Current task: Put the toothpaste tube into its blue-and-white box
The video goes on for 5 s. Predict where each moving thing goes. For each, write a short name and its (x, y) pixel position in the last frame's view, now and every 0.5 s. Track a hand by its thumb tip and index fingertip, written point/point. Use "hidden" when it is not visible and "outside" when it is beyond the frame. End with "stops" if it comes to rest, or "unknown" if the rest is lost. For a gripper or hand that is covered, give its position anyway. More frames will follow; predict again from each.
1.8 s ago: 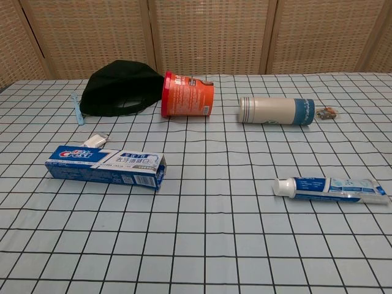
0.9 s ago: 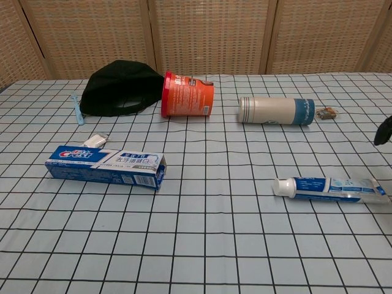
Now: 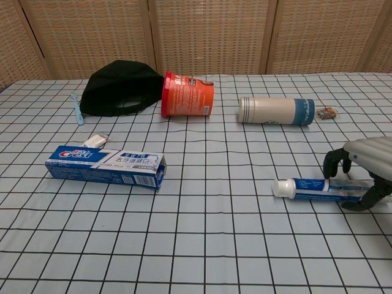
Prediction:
blue-and-white toothpaste box: (106, 167) (106, 167) (106, 167) (106, 167) (106, 167) (106, 167) (104, 170) (107, 159) (124, 127) (145, 103) (161, 104)
toothpaste tube with white cap: (331, 190) (332, 190) (335, 190) (342, 186) (350, 174) (356, 166) (363, 156) (366, 142) (357, 102) (340, 39) (321, 8)
left robot hand: outside outside outside outside (39, 160)/(70, 101) (76, 177)/(117, 124) (88, 182)/(115, 144) (99, 174)/(112, 140) (118, 149)/(123, 109) (139, 128)/(142, 86) (155, 130)/(156, 88)
right robot hand: (342, 205)/(326, 178) (347, 204)/(332, 178) (351, 202)/(338, 178) (357, 196)/(350, 175) (369, 182)/(365, 161) (378, 171)/(377, 151) (387, 163)/(386, 141) (391, 147)/(391, 125) (387, 102)/(386, 80) (374, 37)/(373, 15) (358, 0)/(357, 0)

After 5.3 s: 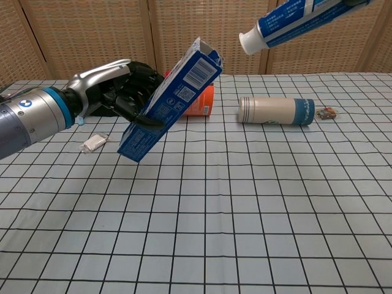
blue-and-white toothpaste box: (171, 99) (194, 91) (203, 86) (221, 80) (242, 72) (247, 61) (213, 32) (173, 48) (123, 96) (132, 151) (138, 168)
toothpaste tube with white cap: (306, 15) (284, 18) (287, 19) (280, 31) (271, 40) hidden hidden hidden hidden hidden hidden
left robot hand: (164, 125)/(166, 84) (186, 118)/(186, 78) (194, 113)/(193, 73) (211, 110)/(208, 68) (230, 99)/(222, 61) (237, 78)/(226, 48) (211, 41)/(196, 16) (164, 62)/(156, 32) (119, 110)/(119, 77) (130, 163)/(134, 133) (129, 158)/(136, 109)
right robot hand: (343, 1)/(343, 0) (319, 1)/(322, 0) (327, 1)/(326, 0) (312, 7)/(315, 0) (304, 5)/(307, 0) outside outside outside outside outside outside

